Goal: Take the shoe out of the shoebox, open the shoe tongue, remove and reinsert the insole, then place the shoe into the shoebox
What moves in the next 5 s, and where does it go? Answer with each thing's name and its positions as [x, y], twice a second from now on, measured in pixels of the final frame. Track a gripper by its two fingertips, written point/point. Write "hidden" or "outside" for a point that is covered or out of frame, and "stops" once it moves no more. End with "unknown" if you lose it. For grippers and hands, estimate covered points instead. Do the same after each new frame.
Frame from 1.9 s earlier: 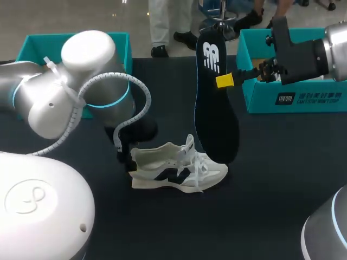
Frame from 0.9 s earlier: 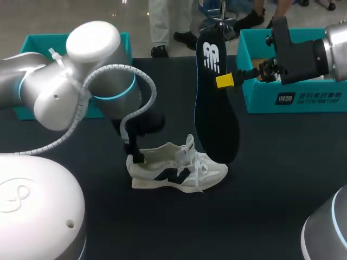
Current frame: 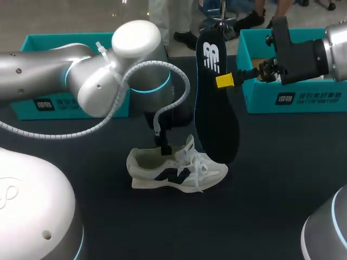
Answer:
white sneaker: [177, 167] [177, 167] [177, 166] [174, 159] [172, 151] [170, 144] [174, 143] [179, 142] [179, 146] [181, 148] [182, 149]
robot's left gripper: [168, 132]/[168, 155] [173, 144]/[172, 156] [173, 151]/[173, 153] [172, 151]/[172, 152] [168, 140]/[168, 141] [171, 131]/[170, 132] [177, 130]/[175, 130] [183, 131]/[182, 131] [188, 137]/[186, 136] [200, 140]/[190, 138] [214, 117]/[186, 120]

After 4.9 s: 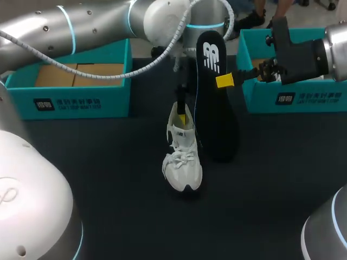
black and blue insole: [216, 99] [216, 99] [216, 99] [221, 94] [226, 90] [234, 83] [240, 76] [242, 71] [232, 71] [222, 66] [226, 64]
robot's left gripper: [213, 123]/[186, 124] [213, 101]/[185, 108] [209, 85]/[183, 97] [212, 77]/[188, 91] [218, 68]/[196, 87] [211, 59]/[194, 82] [210, 58]/[199, 82] [207, 58]/[200, 83] [213, 57]/[209, 83] [228, 44]/[225, 68] [227, 47]/[222, 73]
robot's right gripper: [217, 83]/[218, 83] [217, 83]/[218, 83] [217, 83]/[218, 83] [217, 83]/[218, 83] [227, 73]/[228, 73] [242, 65]/[242, 65] [249, 55]/[249, 55] [254, 53]/[254, 53] [238, 53]/[238, 53] [226, 50]/[226, 50] [230, 48]/[230, 48]

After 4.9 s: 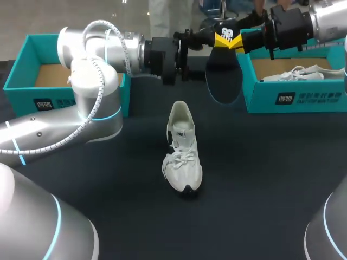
black and blue insole: [225, 64] [228, 62] [229, 56] [228, 57] [227, 59] [227, 60] [227, 60] [227, 60] [227, 60] [226, 61] [224, 62]
robot's left gripper: [228, 46]/[223, 73] [225, 56]/[222, 69] [224, 60]/[223, 62] [223, 60]/[223, 62] [223, 63]/[222, 65] [222, 64]/[222, 66] [222, 65]/[222, 66] [222, 64]/[222, 66] [222, 64]/[222, 66] [221, 60]/[220, 62] [215, 61]/[215, 64]
robot's right gripper: [229, 47]/[229, 48] [231, 47]/[231, 47] [231, 45]/[231, 46] [240, 40]/[245, 58] [255, 44]/[259, 67] [256, 46]/[261, 69] [268, 49]/[270, 73] [276, 48]/[277, 72] stops

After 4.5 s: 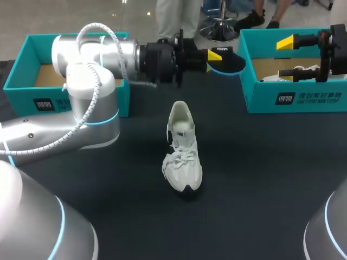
black and blue insole: [226, 61] [224, 62] [222, 62] [220, 64] [220, 69] [220, 74] [219, 79] [220, 79] [221, 81] stops
robot's left gripper: [221, 60]/[220, 62] [215, 61]/[215, 64] [214, 60]/[214, 62] [215, 58]/[215, 60] [215, 60]/[216, 61] [215, 62]/[215, 61] [214, 66]/[213, 64] [214, 66]/[214, 64] [216, 67]/[216, 66] stops
robot's right gripper: [276, 49]/[277, 73] [276, 49]/[277, 73] [276, 49]/[277, 73] [276, 49]/[277, 73] [276, 49]/[277, 73] [276, 49]/[277, 73] [271, 52]/[276, 74] [252, 45]/[268, 65] [231, 48]/[256, 63] [224, 47]/[255, 55] [212, 55]/[246, 57]

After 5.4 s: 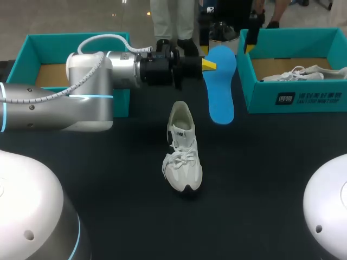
black and blue insole: [220, 83] [220, 83] [218, 82] [216, 81] [214, 80] [212, 79] [210, 77] [208, 74] [207, 67] [207, 62] [207, 54]
robot's left gripper: [216, 69]/[215, 68] [215, 70]/[215, 68] [214, 69]/[214, 67] [211, 67]/[211, 66] [208, 66]/[208, 65] [207, 65]/[206, 64] [205, 63]/[205, 61] [203, 61]/[203, 60] [202, 57]/[202, 56] [202, 55]/[202, 55] [202, 50]/[202, 51]
robot's right gripper: [208, 53]/[243, 52] [205, 54]/[240, 53] [203, 50]/[237, 52] [218, 49]/[248, 58] [235, 50]/[258, 64] [242, 53]/[254, 73] [251, 54]/[254, 76] stops

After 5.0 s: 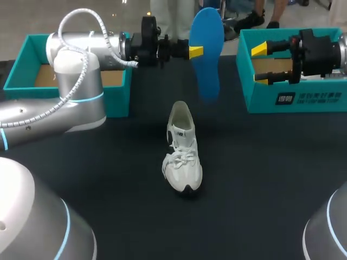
black and blue insole: [207, 54] [207, 54] [207, 55] [207, 56] [208, 57] [212, 58] [220, 59] [223, 57] [224, 58] [230, 56] [230, 55]
robot's left gripper: [202, 50]/[202, 51] [202, 51]/[202, 53] [202, 55]/[202, 58] [202, 57]/[202, 59] [203, 61]/[203, 63] [206, 63]/[206, 64] [215, 64]/[215, 65] [219, 62]/[219, 63] [219, 63]/[219, 65] [209, 54]/[207, 72] [180, 47]/[178, 69]
robot's right gripper: [251, 55]/[253, 77] [251, 55]/[254, 77] [251, 55]/[254, 77] [251, 55]/[254, 77] [251, 55]/[253, 77] [245, 54]/[248, 75] [231, 47]/[235, 69] [225, 60]/[227, 70] [225, 65]/[225, 66] [231, 62]/[231, 63] [232, 61]/[232, 62]

